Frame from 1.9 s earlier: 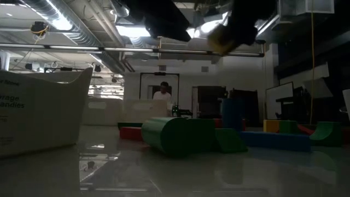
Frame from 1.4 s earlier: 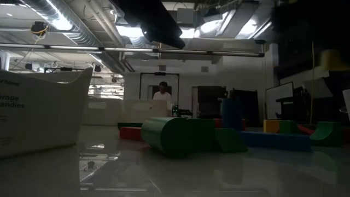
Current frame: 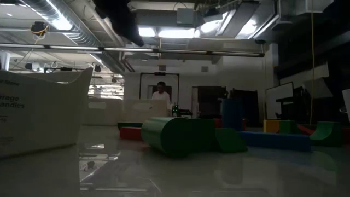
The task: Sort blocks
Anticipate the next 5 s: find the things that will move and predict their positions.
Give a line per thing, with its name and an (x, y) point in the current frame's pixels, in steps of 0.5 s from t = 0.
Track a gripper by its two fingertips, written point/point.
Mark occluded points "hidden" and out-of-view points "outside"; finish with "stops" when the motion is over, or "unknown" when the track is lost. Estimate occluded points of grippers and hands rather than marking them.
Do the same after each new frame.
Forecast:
blue cylinder block: (232, 118) (232, 118) (232, 118) (232, 118) (232, 118) (212, 105) (164, 75) (124, 56) (115, 83) hidden hidden
robot's left gripper: (141, 45)/(137, 36) (116, 73)/(111, 68) (112, 76)/(108, 70) (110, 81)/(105, 75) (110, 80)/(106, 75) (107, 79)/(101, 73) (100, 53)/(94, 42) (94, 11)/outside (96, 10)/outside (96, 11)/outside (91, 19)/(86, 4)
robot's right gripper: outside (292, 27)/(281, 38) (238, 59)/(232, 66) (241, 86)/(231, 91) (235, 103)/(226, 105) (230, 107)/(226, 108) (170, 69)/(171, 70) (123, 43)/(127, 45) (115, 73)/(120, 76) (111, 79)/(119, 83) (116, 63)/(126, 68)

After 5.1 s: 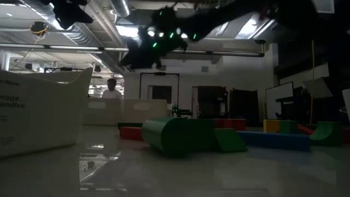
long yellow block: hidden hidden hidden hidden hidden (146, 98) (152, 72) (157, 46) (159, 34) stops
robot's left gripper: (92, 21)/(87, 6) (128, 60)/(126, 56) (135, 108)/(134, 109) (131, 128)/(129, 132) (131, 128)/(131, 129) (139, 97)/(139, 96) (141, 72)/(139, 65) (146, 49)/(142, 39) (149, 45)/(145, 35) (149, 44)/(146, 34) (149, 47)/(146, 38)
robot's right gripper: (122, 58)/(131, 61) (178, 23)/(181, 29) (215, 12)/(214, 21) (248, 24)/(242, 27) (259, 56)/(258, 60) (207, 73)/(211, 79) (177, 54)/(178, 55) (169, 35)/(165, 32) (167, 32)/(166, 32) (167, 30)/(166, 30) (166, 22)/(164, 23)

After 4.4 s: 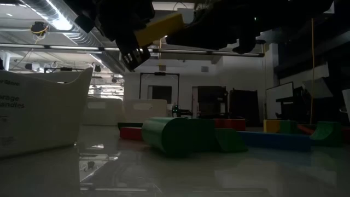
long yellow block: (159, 30) (160, 32) (161, 35) (162, 37) (249, 41) (324, 31) hidden hidden hidden hidden hidden
green cylinder block: (167, 136) (167, 136) (167, 136) (167, 136) (167, 136) (167, 136) (167, 136) (167, 136) (163, 136) (159, 136) (163, 137)
robot's left gripper: (149, 44)/(145, 34) (149, 47)/(146, 37) (149, 46)/(145, 36) (155, 53)/(148, 33) (170, 45)/(158, 27) (196, 28)/(180, 13) (197, 47)/(173, 36) (187, 81)/(156, 80) (175, 112)/(142, 113) (161, 133)/(129, 134) (162, 146)/(130, 150)
robot's right gripper: (166, 30)/(166, 30) (166, 25)/(164, 26) (167, 22)/(165, 22) (173, 26)/(172, 27) (257, 20)/(253, 25) outside outside outside outside outside outside

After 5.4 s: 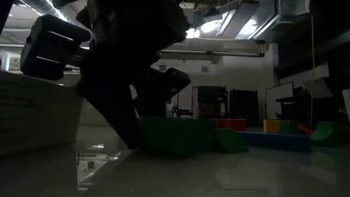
green cylinder block: (165, 137) (163, 115) (161, 92) (159, 70) (147, 82) hidden hidden hidden hidden hidden hidden
robot's left gripper: (159, 146)/(140, 148) (160, 113)/(143, 112) (172, 53)/(167, 50) (151, 72)/(152, 74) (137, 87)/(139, 89) (142, 87)/(146, 88) (151, 85)/(153, 86) stops
robot's right gripper: outside outside outside (305, 38)/(295, 47) (246, 61)/(248, 60) (221, 84)/(224, 82) (220, 117)/(225, 115) (221, 118)/(226, 116) (224, 120)/(224, 117) (230, 122)/(227, 120) (227, 125)/(225, 123)

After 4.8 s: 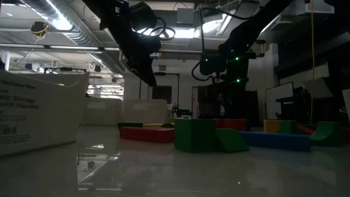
dark blue curved block: hidden hidden (179, 79) (154, 52) (149, 37) (148, 31) (148, 31) (145, 37) (129, 54) (113, 71) hidden
robot's left gripper: (151, 85)/(154, 85) (151, 85)/(153, 85) (124, 76)/(127, 75) (121, 62)/(126, 59) (141, 41)/(148, 36) (146, 34)/(152, 29) (147, 33)/(148, 32) (148, 34)/(148, 34) (136, 45)/(136, 45) (103, 73)/(104, 73) (101, 90)/(103, 91)
robot's right gripper: (231, 126)/(228, 124) (214, 115)/(213, 114) (167, 66)/(169, 67) (146, 34)/(149, 38) (144, 24)/(149, 28) (144, 15)/(148, 19) (144, 14)/(149, 19) (143, 15)/(150, 21) (154, 17)/(163, 23) (195, 51)/(200, 54) (226, 76)/(231, 79)

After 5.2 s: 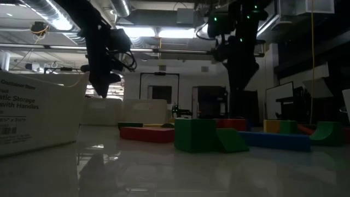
small blue block: (246, 125) (246, 125) (246, 125) (246, 125) (244, 124) (213, 110) (187, 73) (168, 39) (166, 23) (166, 17) (167, 15)
robot's left gripper: (100, 95)/(103, 97) (100, 95)/(104, 97) (100, 95)/(104, 97) (100, 95)/(103, 97) (100, 95)/(104, 97) (102, 94)/(106, 96) (118, 71)/(122, 69) (128, 36)/(130, 29) (146, 25)/(148, 17) (155, 20)/(157, 12) (158, 26)/(161, 13)
robot's right gripper: (232, 88)/(239, 90) (240, 113)/(251, 112) (240, 120)/(251, 120) (237, 121)/(243, 121) (230, 117)/(235, 118) (200, 94)/(206, 97) (177, 65)/(180, 69) (165, 26)/(167, 30) (165, 13)/(166, 16) (165, 7)/(166, 10) (166, 6)/(166, 9)

